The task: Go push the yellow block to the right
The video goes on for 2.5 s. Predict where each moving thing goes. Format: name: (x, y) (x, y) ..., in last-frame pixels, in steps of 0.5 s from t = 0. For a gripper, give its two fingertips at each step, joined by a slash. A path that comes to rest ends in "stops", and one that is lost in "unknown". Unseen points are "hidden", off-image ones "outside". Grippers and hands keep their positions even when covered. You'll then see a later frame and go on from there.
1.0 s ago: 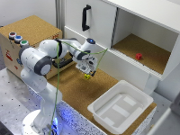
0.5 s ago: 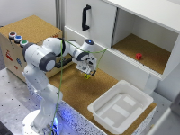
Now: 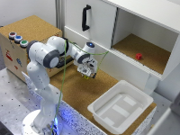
yellow block: (87, 77) (87, 77) (90, 78) (94, 80) (96, 82) (96, 83)
gripper: (84, 72)/(84, 72) (86, 72)/(86, 72) (91, 73)/(91, 73) (95, 75)/(95, 75) (98, 77)/(98, 77) (101, 78)/(101, 78)

